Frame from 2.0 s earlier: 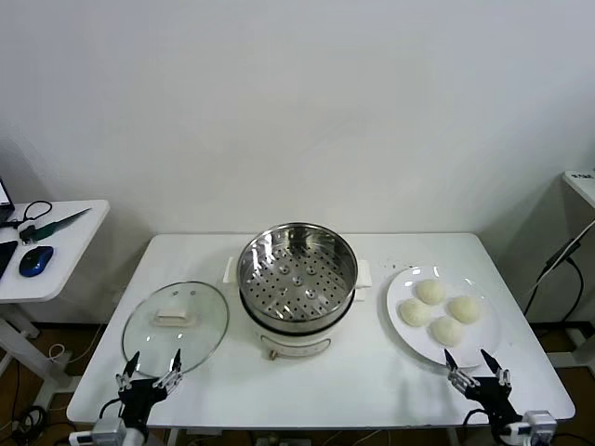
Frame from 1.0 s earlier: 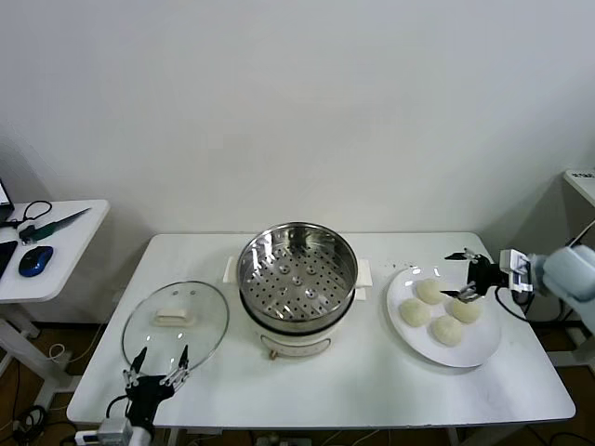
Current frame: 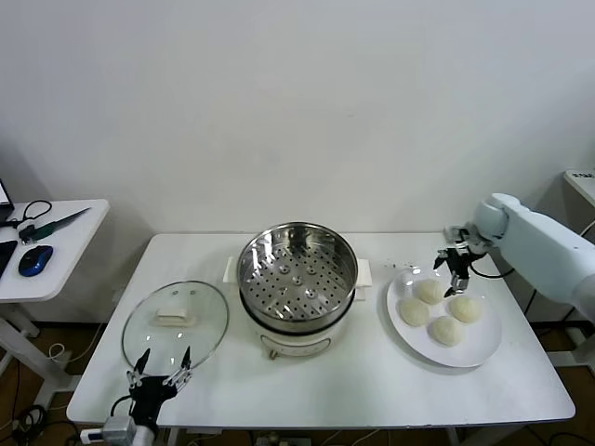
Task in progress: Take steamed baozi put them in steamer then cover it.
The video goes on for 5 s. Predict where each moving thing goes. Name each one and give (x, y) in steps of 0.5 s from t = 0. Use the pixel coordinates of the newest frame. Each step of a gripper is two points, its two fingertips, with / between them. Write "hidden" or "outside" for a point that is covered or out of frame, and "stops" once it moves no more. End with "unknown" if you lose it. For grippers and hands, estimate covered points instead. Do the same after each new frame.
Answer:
white baozi: (430, 291) (428, 291) (424, 275) (410, 262) (361, 255) (311, 248) (300, 249) (298, 251) stops
robot's right gripper: (436, 275)/(446, 303) (430, 279)/(437, 303) (430, 276)/(436, 297) (388, 222)/(402, 243) (305, 230)/(332, 240) (290, 245)/(316, 250) (285, 250)/(312, 254) (306, 220)/(339, 233) (410, 248)/(430, 278) (424, 289)/(433, 321) (416, 294)/(422, 325)

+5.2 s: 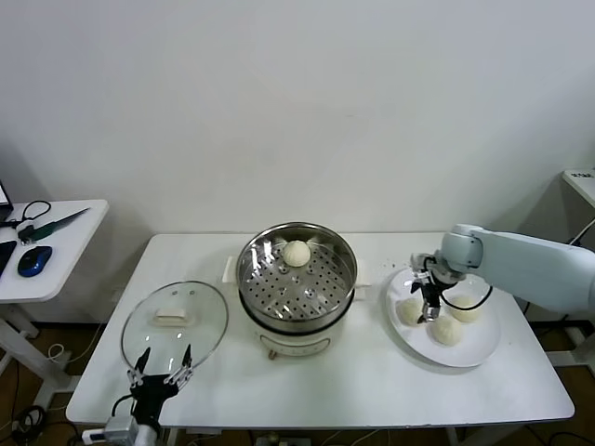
white baozi: (412, 311) (411, 298) (400, 286) (352, 282) (304, 278) (265, 275) stops
robot's right gripper: (416, 296)/(421, 327) (415, 300)/(419, 323) (402, 250)/(408, 273) (313, 223)/(319, 248) (271, 251)/(278, 276) (263, 265)/(269, 289) (289, 247)/(298, 278) (403, 254)/(414, 287) (448, 303)/(458, 337) (450, 315)/(457, 348) (445, 320)/(451, 347)

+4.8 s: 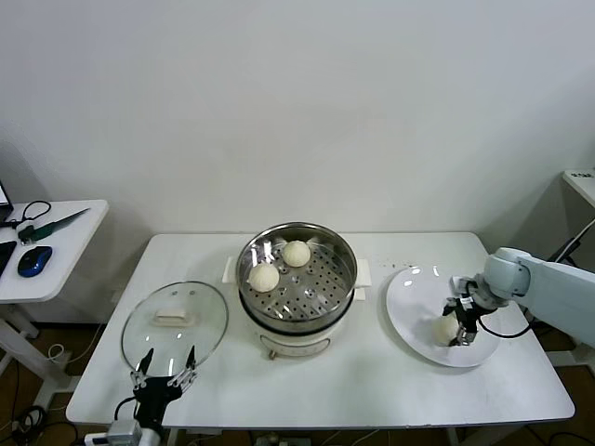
white baozi: (447, 331) (441, 306) (370, 230) (307, 273) (290, 301) (288, 306) stops
white baozi: hidden (465, 308) (465, 308) (465, 308) (465, 308) (465, 308) (465, 308) (465, 308) (465, 308) (463, 307) (452, 296)
robot's right gripper: (447, 321)/(453, 350) (433, 287)/(443, 313) (346, 226)/(371, 246) (282, 277)/(313, 284) (276, 308)/(307, 311) (286, 286)/(324, 294) (397, 233)/(424, 260) (471, 271)/(488, 302) (475, 292)/(486, 323) (467, 296)/(475, 324) (463, 291)/(469, 315)

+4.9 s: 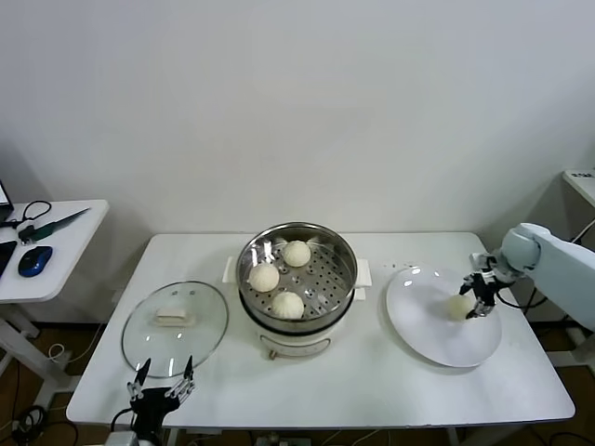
white baozi: (461, 307) (418, 252) (350, 247) (324, 268) (322, 274) stops
robot's left gripper: (150, 359)/(191, 356) (154, 355)/(194, 353) (152, 352)/(193, 349) (151, 353)/(191, 350) (151, 352)/(192, 349) (149, 349)/(190, 345) (145, 332)/(186, 330) (143, 322)/(185, 323) (119, 307)/(162, 316) (145, 309)/(165, 327) (161, 307)/(170, 325)
robot's right gripper: (464, 297)/(470, 320) (420, 239)/(427, 263) (344, 236)/(351, 261) (325, 260)/(332, 285) (321, 260)/(331, 291) (324, 215)/(324, 249) (388, 179)/(365, 204) (446, 226)/(415, 240) (462, 305)/(429, 312) (462, 329)/(427, 330) (467, 343)/(431, 343)

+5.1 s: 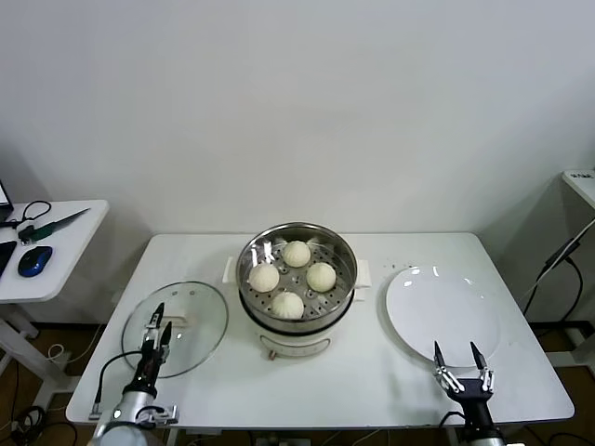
glass lid with white handle: (175, 329) (175, 329) (174, 327) (169, 320) (159, 301) (179, 269) (239, 261) (288, 267) (299, 272) stops
robot's left gripper: (162, 304)/(170, 322) (161, 294)/(168, 312) (165, 303)/(168, 312) (165, 305)/(166, 307) (147, 278)/(148, 280) (156, 238)/(157, 240) (227, 231)/(228, 233) (284, 236)/(285, 239) (294, 244)/(294, 246) stops
robot's right gripper: (468, 346)/(432, 345) (468, 352)/(432, 351) (465, 352)/(429, 351) (466, 351)/(429, 350) (469, 348)/(432, 347) (471, 347)/(434, 345) (473, 343)/(435, 341) (479, 341)/(440, 338) stops

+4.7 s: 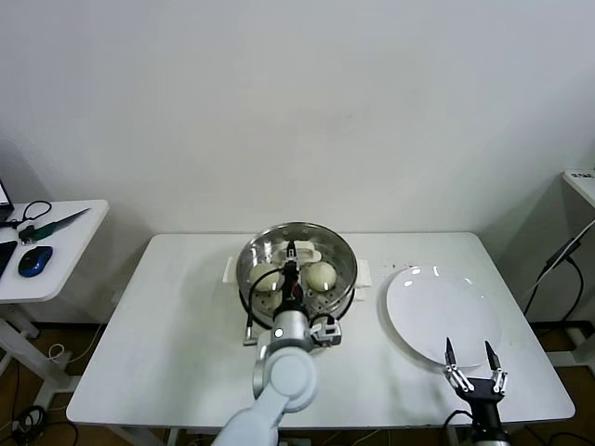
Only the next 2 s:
robot's left gripper: (292, 241)/(292, 244) (290, 244)/(291, 246) (287, 240)/(291, 255) (254, 248)/(282, 274) (174, 282)/(215, 293)
robot's right gripper: (482, 345)/(444, 342) (478, 344)/(440, 341) (474, 342)/(436, 340) (472, 341)/(434, 338) (465, 339)/(428, 337)

